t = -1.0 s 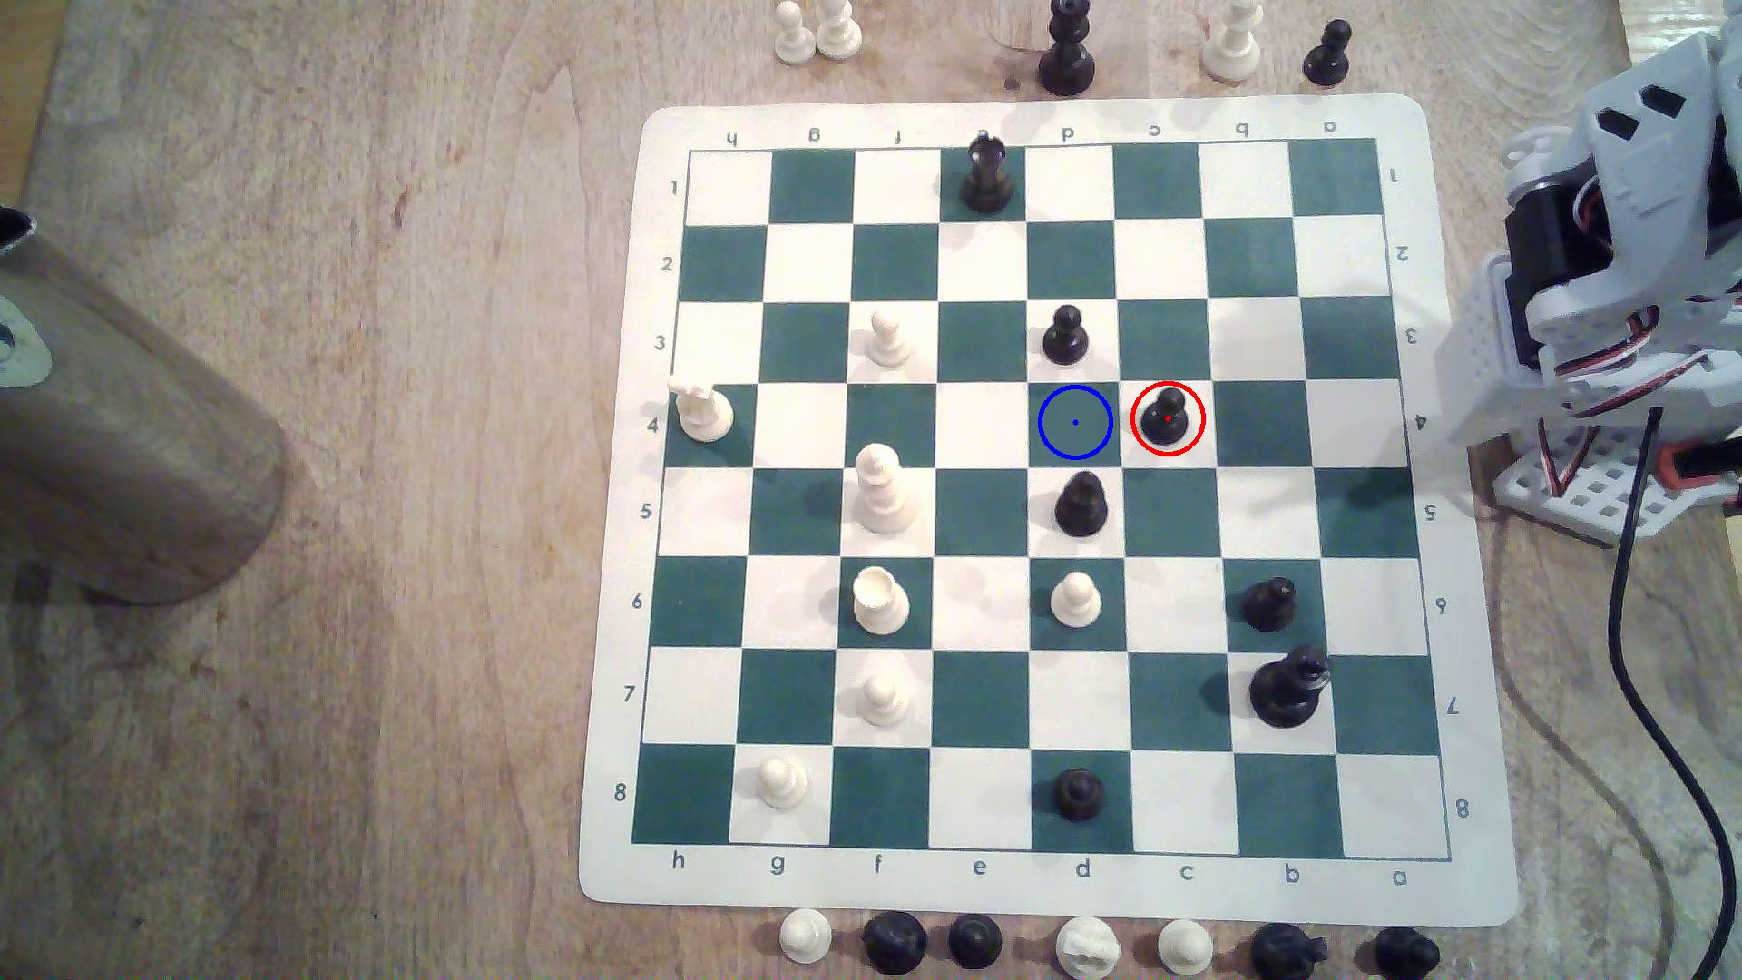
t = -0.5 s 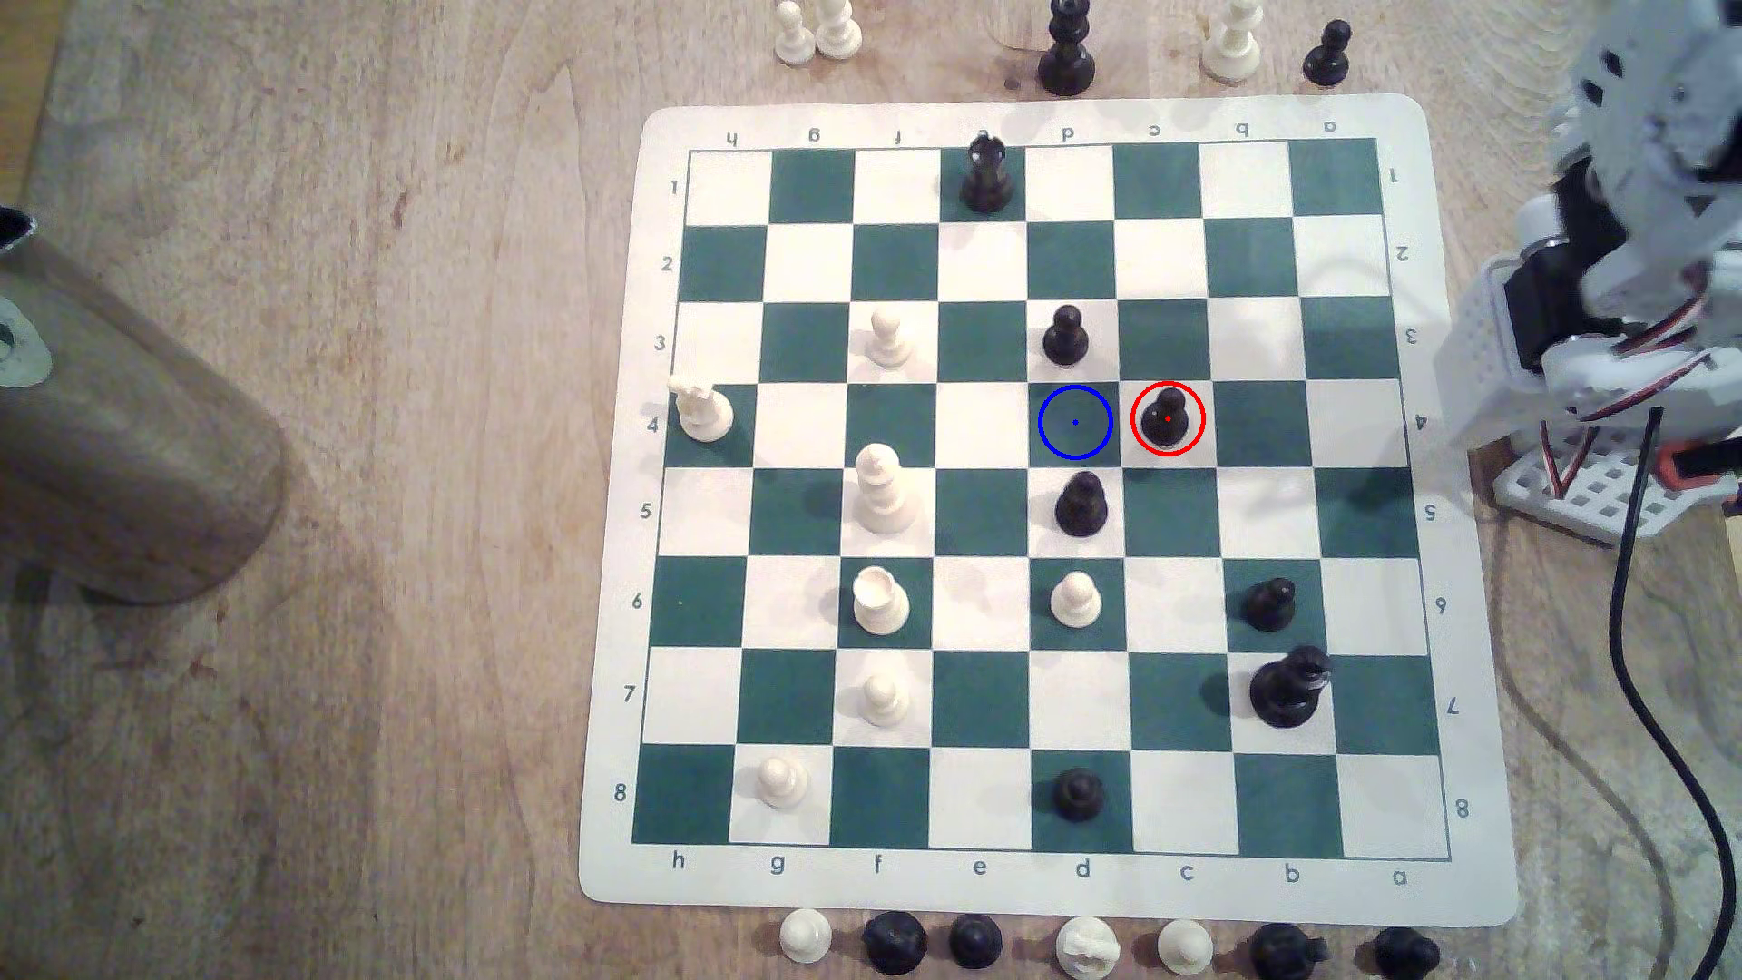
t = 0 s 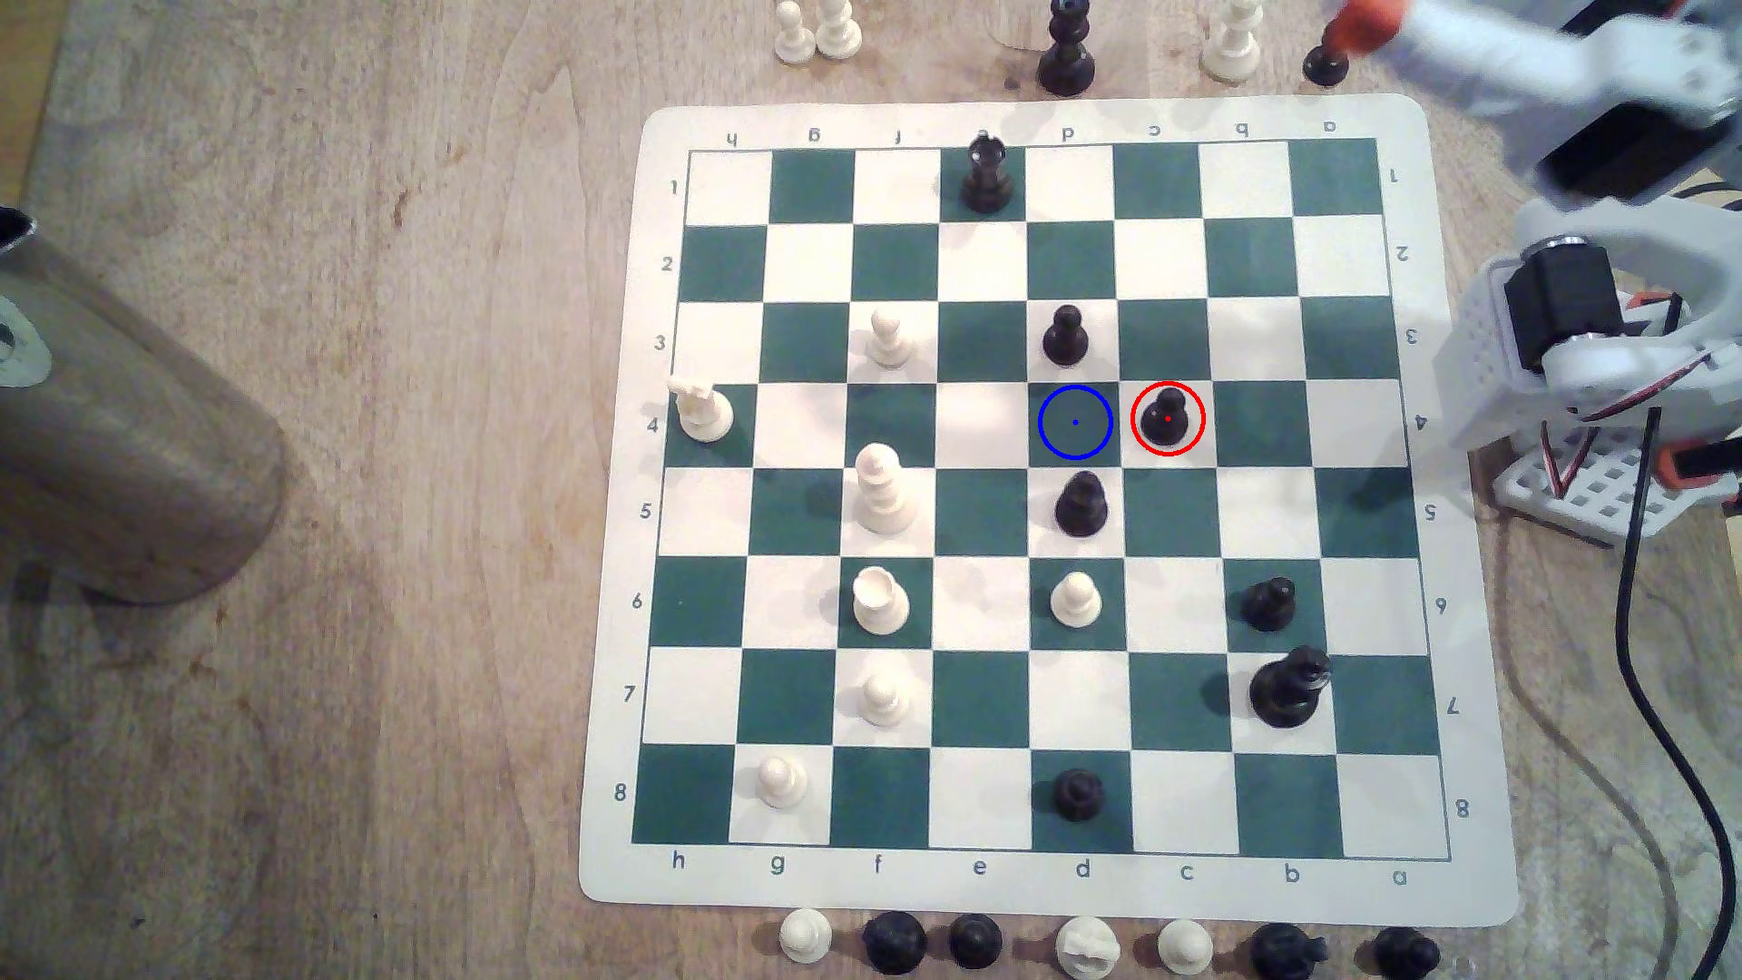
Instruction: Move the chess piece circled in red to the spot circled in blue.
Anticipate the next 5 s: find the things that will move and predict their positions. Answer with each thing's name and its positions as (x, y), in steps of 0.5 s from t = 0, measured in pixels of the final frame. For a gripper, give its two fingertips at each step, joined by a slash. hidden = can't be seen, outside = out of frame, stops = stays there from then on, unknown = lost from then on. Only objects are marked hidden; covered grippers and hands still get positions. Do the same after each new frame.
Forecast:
black pawn: (1165, 416) (1165, 416) (1165, 416) (1165, 416) (1165, 416) (1165, 416) (1165, 416) (1165, 416) (1169, 414) (1141, 416) (1104, 419)
gripper: (1266, 8)/(1266, 8) (1214, 175)/(1215, 183) (1213, 283)/(1220, 332) (1194, 318)/(1196, 360) (1167, 354)/(1170, 403) (1147, 371)/(1149, 416) (1145, 388)/(1148, 425) (1149, 393)/(1152, 424) (1157, 399)/(1159, 414) (1190, 366)/(1191, 381) (1094, 391)/(1095, 406)

